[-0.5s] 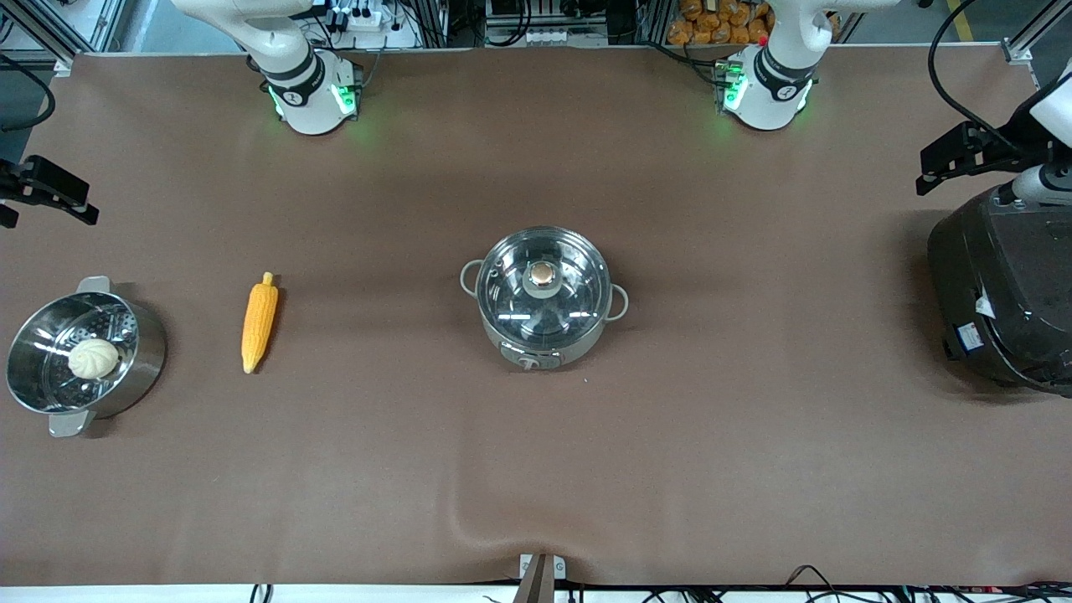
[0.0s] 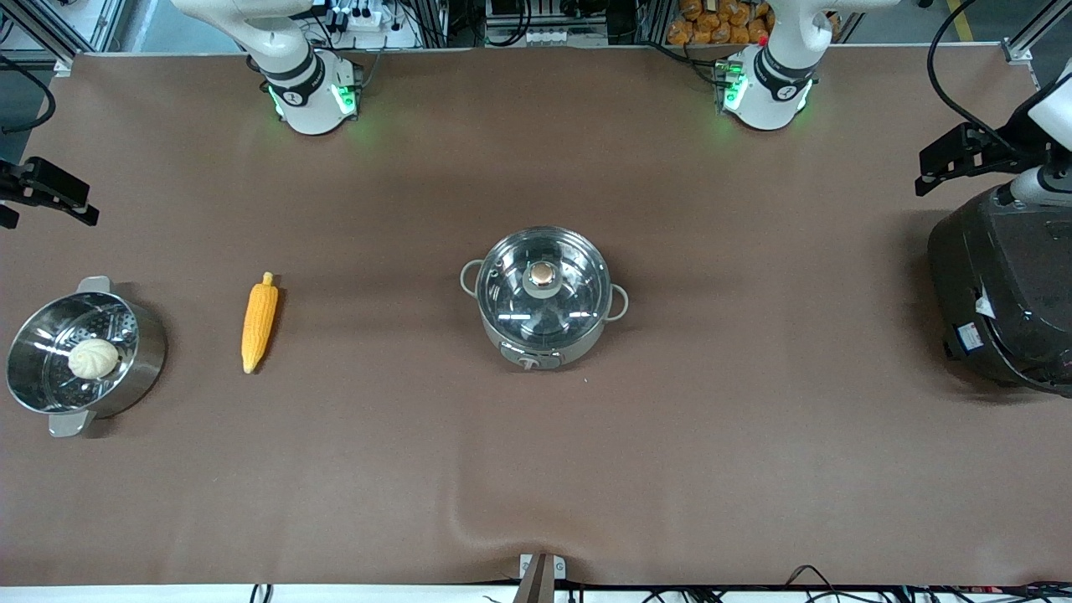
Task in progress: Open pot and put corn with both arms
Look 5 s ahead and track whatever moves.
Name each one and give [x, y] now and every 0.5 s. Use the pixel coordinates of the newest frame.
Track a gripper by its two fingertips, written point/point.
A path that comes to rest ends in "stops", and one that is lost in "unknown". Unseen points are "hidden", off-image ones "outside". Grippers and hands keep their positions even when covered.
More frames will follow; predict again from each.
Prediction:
yellow corn cob: [260, 323] [260, 323] [260, 323] [260, 323] [260, 323] [260, 323] [260, 323] [260, 323] [247, 325] [249, 336] [359, 319]
glass pot lid with knob: [543, 286] [543, 286] [543, 286] [543, 286] [543, 286] [543, 286] [543, 286] [543, 286] [543, 286] [548, 289] [663, 349]
robot's left gripper: [920, 191]/[995, 199] [911, 195]/[986, 203] [857, 212]/[926, 224] [727, 261]/[790, 262] [586, 287]/[641, 283] [526, 274]/[577, 273] [522, 271]/[571, 271] [522, 270]/[568, 271] [530, 272]/[555, 272] [533, 272]/[559, 272] [636, 329]/[664, 323]
robot's right gripper: [20, 223]/[94, 220] [21, 223]/[94, 220] [43, 236]/[112, 233] [82, 258]/[146, 254] [146, 305]/[200, 302] [205, 319]/[251, 314] [226, 314]/[269, 309] [241, 317]/[277, 314] [247, 315]/[264, 314] [240, 330]/[257, 326] [343, 316]/[361, 312]

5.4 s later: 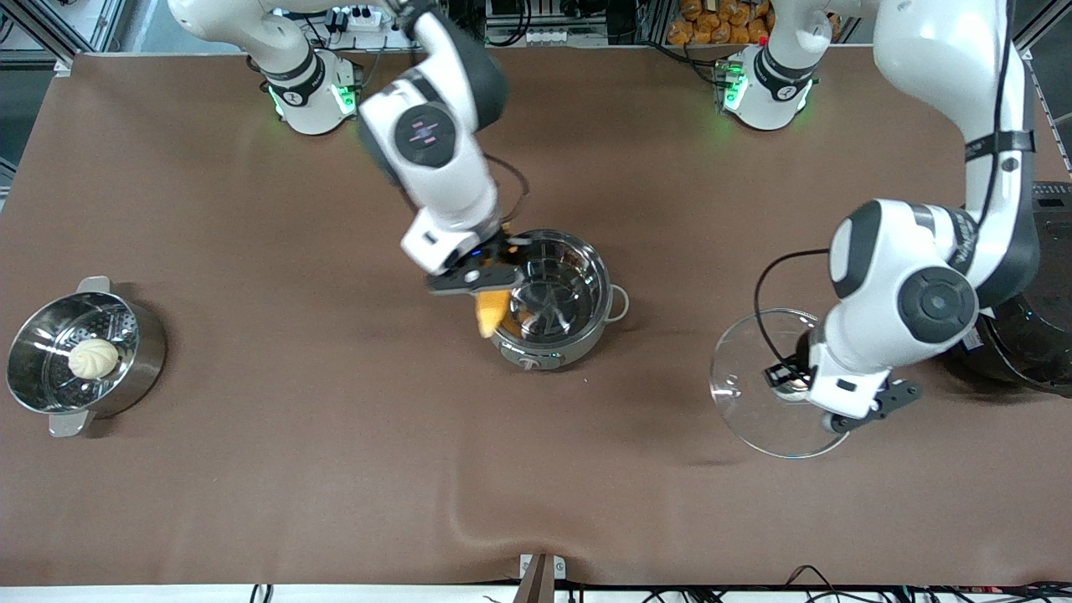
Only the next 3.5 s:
yellow corn cob: [496, 281] [547, 286] [551, 291] stops
glass pot lid with knob: [784, 384] [762, 380] [748, 385] stops
robot's left gripper: [776, 378]/[801, 366] [755, 379]/[777, 369] [737, 377]/[759, 368] [730, 382]/[771, 366] [772, 383]/[819, 362] [854, 303]/[915, 287] [926, 211]/[1001, 213] [920, 195]/[995, 202]
robot's right gripper: [495, 273]/[514, 271] [544, 282]/[561, 282] [525, 285]/[567, 286] [399, 305]/[453, 314] [185, 303]/[248, 312] [56, 257]/[125, 256] [66, 235]/[132, 233] [46, 235]/[112, 235]

